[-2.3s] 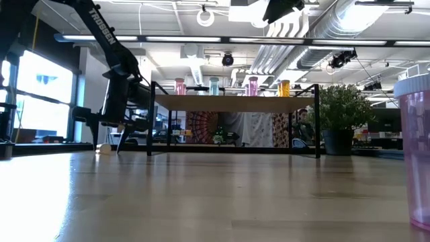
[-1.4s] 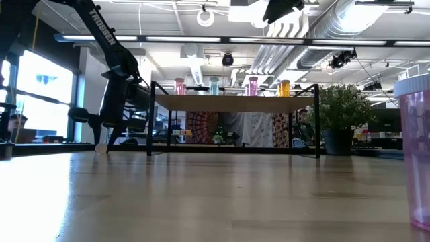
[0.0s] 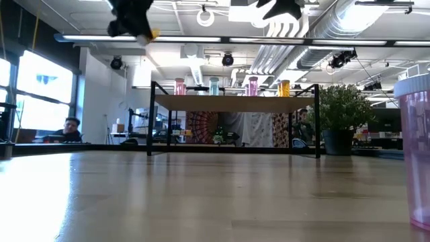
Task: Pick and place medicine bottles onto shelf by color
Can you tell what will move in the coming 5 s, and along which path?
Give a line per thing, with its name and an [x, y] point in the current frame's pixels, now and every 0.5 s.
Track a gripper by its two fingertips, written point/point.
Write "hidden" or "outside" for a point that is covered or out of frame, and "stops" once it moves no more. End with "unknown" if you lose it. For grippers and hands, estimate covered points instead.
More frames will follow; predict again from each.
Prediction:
robot's left gripper: [148, 44]/[151, 41] [164, 6]/[163, 4] outside outside outside outside outside outside outside outside outside
robot's right gripper: [257, 9]/[262, 20] outside outside outside outside outside outside outside outside outside outside

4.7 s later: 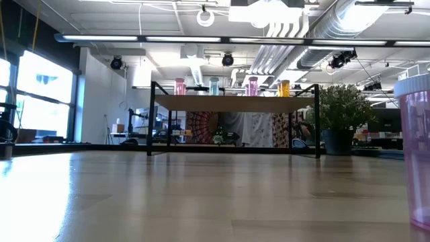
orange medicine bottle: hidden hidden hidden [301, 0] [311, 1] hidden hidden hidden [310, 1] [301, 26] [296, 49]
robot's left gripper: outside outside outside outside [167, 1]/outside outside outside stops
robot's right gripper: outside outside outside [296, 1]/[300, 2] [308, 3]/[312, 4] outside outside outside [305, 4]/[306, 8] [296, 30]/[298, 34] [291, 55]/[295, 57]

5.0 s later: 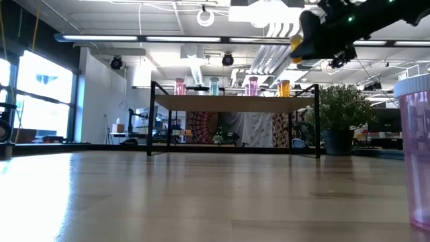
orange medicine bottle: [296, 49] [292, 67] [288, 80] [285, 86] stops
robot's right gripper: [291, 55]/[295, 57] [287, 72]/[291, 73] [285, 86]/[290, 86] [281, 93]/[285, 93] [282, 93]/[287, 94] [278, 94]/[287, 95] [273, 85]/[284, 87] [276, 86]/[286, 88] [274, 81]/[285, 84] [275, 75]/[286, 77] [274, 44]/[284, 47]

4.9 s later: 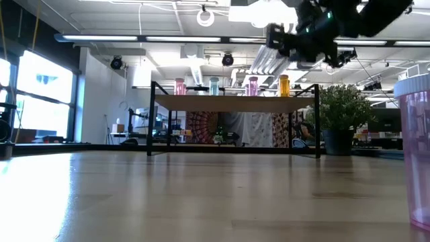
robot's left gripper: outside outside [170, 5]/outside stops
robot's right gripper: [276, 57]/[286, 60] [270, 21]/[279, 22] [273, 26]/[280, 30] [275, 58]/[283, 62] [275, 73]/[283, 76] [277, 78]/[285, 81] [276, 78]/[284, 81] [276, 86]/[284, 88] stops

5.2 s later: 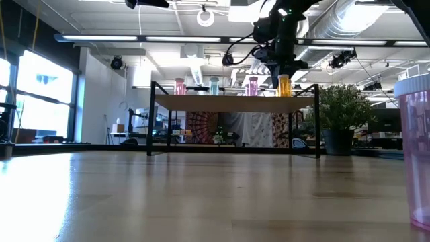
robot's right gripper: [276, 89]/[281, 91] [274, 89]/[282, 91] [276, 77]/[285, 79] [273, 59]/[281, 65] [270, 62]/[277, 68] [268, 71]/[274, 76] [273, 73]/[279, 77] [271, 72]/[278, 77] [268, 77]/[274, 82] [272, 78]/[278, 82] [275, 79]/[281, 82]

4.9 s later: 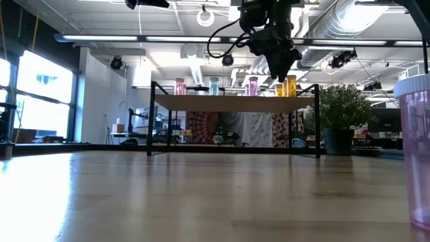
robot's left gripper: [169, 7]/outside [170, 6]/outside [169, 3]/outside outside [172, 11]/[176, 3] [172, 19]/[178, 12] [172, 19]/[178, 12] [172, 19]/[178, 12] [173, 19]/[178, 12] [175, 16]/[179, 7] [176, 14]/[178, 3]
robot's right gripper: [275, 79]/[281, 82] [264, 50]/[271, 56] [270, 29]/[277, 36] [266, 49]/[274, 53] [264, 67]/[270, 72] [263, 74]/[269, 79] [264, 79]/[270, 84] [267, 83]/[273, 87] [268, 82]/[275, 85] [268, 37]/[274, 45] [280, 29]/[289, 40]

